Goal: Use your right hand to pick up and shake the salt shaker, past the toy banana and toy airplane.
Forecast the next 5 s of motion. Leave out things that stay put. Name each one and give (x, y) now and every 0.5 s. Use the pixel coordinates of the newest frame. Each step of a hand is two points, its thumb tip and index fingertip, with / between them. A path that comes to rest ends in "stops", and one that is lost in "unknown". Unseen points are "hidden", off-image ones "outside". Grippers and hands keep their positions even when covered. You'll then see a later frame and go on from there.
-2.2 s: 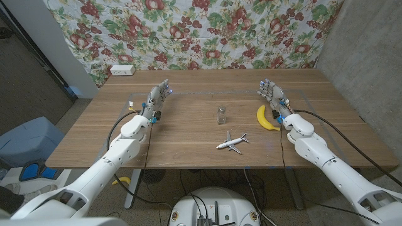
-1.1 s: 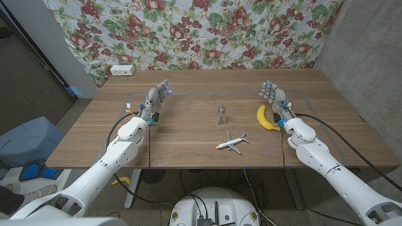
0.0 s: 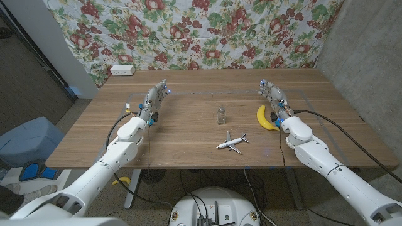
right robot hand: (268, 86)/(264, 80) (265, 86)/(261, 81) (262, 87)/(259, 82) (260, 89)/(257, 84) (258, 90)/(255, 86) (255, 91)/(252, 87) (252, 92)/(251, 88) (249, 94)/(249, 90) (245, 96)/(246, 91) (241, 97)/(244, 93) (238, 99)/(242, 94)

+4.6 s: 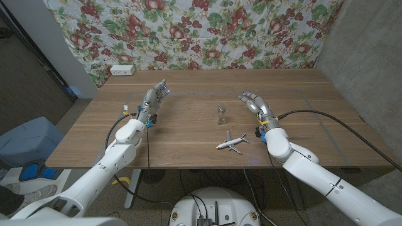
right robot hand: (241, 97)/(244, 93) (237, 100)/(241, 95) (234, 102)/(239, 96) (232, 105)/(238, 98) (228, 107)/(235, 100) (225, 109)/(233, 102) (224, 111)/(232, 103) (223, 113)/(231, 104) (222, 115)/(230, 106) stops

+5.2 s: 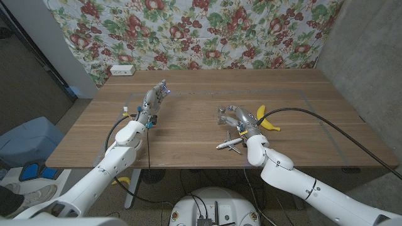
glass salt shaker: (222, 115) (222, 115) (221, 116) (220, 115) (219, 115) (219, 115) (220, 113) (222, 111) (225, 109) (227, 106) (230, 104)
right robot hand: (222, 117)/(227, 107) (220, 119)/(225, 109) (220, 119)/(223, 110) (220, 119)/(222, 110) (219, 119)/(221, 110) (219, 119)/(220, 110) (221, 117)/(222, 109) (222, 114)/(224, 107) (225, 111)/(226, 104) (227, 109)/(229, 102) (230, 106)/(231, 99)

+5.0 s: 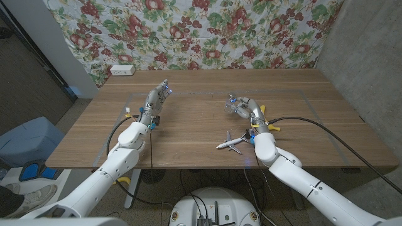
glass salt shaker: (230, 104) (234, 100) (237, 97) (240, 95) (245, 92) (253, 89) (257, 87) (253, 88) (248, 90) (245, 92) (244, 93)
right robot hand: (230, 106)/(231, 99) (234, 103)/(235, 97) (237, 100)/(238, 94) (241, 98)/(241, 92) (245, 95)/(246, 89) (254, 93)/(254, 86) (258, 92)/(258, 85) (255, 93)/(255, 86) (249, 94)/(249, 88) (245, 95)/(246, 90) (245, 96)/(245, 91)

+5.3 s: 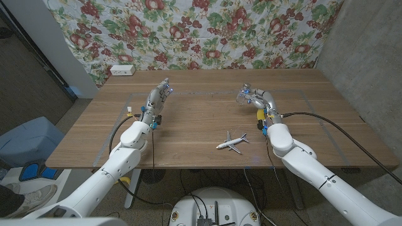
glass salt shaker: (244, 94) (251, 89) (253, 88) (253, 88) (252, 89) (244, 94) (242, 95) (248, 94) (253, 92) (253, 92) (249, 94)
right robot hand: (244, 97)/(245, 91) (252, 93)/(252, 86) (253, 92)/(254, 86) (254, 92)/(255, 86) (252, 92)/(253, 87) (245, 96)/(246, 91) (243, 98)/(244, 93) (248, 96)/(249, 91) (253, 94)/(255, 89) (253, 95)/(254, 90) (249, 97)/(250, 92)

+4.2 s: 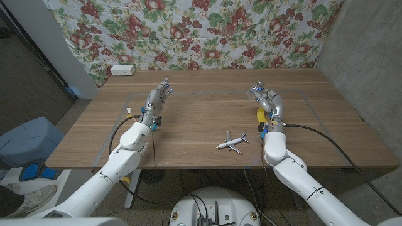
glass salt shaker: (256, 91) (251, 93) (247, 95) (245, 95) (246, 95) (253, 92) (256, 91) (252, 92) (247, 95) (246, 97) (252, 94)
right robot hand: (255, 94)/(257, 89) (251, 96)/(253, 90) (247, 98)/(248, 92) (246, 98)/(247, 93) (246, 97)/(248, 92) (252, 94)/(255, 90) (255, 94)/(257, 89) (251, 95)/(253, 90) (248, 97)/(249, 92) (246, 99)/(247, 94) (252, 96)/(254, 92)

